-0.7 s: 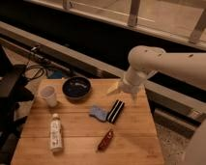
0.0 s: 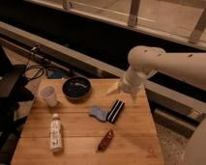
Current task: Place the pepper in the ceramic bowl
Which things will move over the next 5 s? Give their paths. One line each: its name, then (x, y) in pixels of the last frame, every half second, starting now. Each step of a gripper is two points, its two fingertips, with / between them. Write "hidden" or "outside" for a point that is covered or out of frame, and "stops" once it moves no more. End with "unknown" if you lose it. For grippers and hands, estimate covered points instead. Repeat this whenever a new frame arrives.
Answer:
robot's right gripper: (110, 96)/(134, 103) (110, 96)/(134, 103) (110, 96)/(134, 103) (110, 96)/(134, 103) (110, 98)/(134, 104) (107, 102)/(132, 107) (106, 109)/(131, 114) (105, 118)/(131, 122) (102, 125)/(129, 128) (99, 128)/(125, 130) (96, 130)/(122, 133)

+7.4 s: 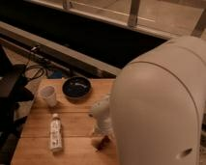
robot's right gripper: (93, 137)/(116, 141) (95, 138)/(118, 143) (99, 140)/(114, 143) (101, 136)/(111, 138) (100, 126)/(107, 127) (96, 130)/(117, 132) (99, 134)/(123, 138) (97, 129)/(121, 133) (99, 133)/(121, 137) (104, 138)/(117, 141) (110, 140)/(112, 140)

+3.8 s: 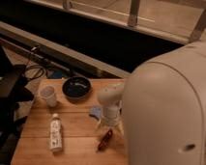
dark red pepper: (105, 141) (105, 141) (105, 141) (105, 140) (99, 121) (92, 100) (85, 93) (79, 86) (75, 82) (74, 78) (73, 75)
robot's right gripper: (99, 131)/(122, 135) (101, 136)/(120, 140) (108, 139)/(114, 141) (110, 138)/(111, 138) (105, 121)/(106, 121) (97, 95)/(98, 95) (92, 89)/(94, 89) (84, 83)/(85, 83) (80, 77)/(81, 77) (77, 73)/(78, 73) (76, 71)/(78, 72)

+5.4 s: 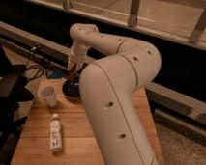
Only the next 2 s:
dark red pepper: (71, 73) (72, 74) (73, 76) (74, 78) (74, 79)
robot's right gripper: (75, 70)/(76, 71) (74, 70)/(75, 70) (78, 72)/(79, 73) (71, 72)/(82, 77) (69, 74)/(85, 80)

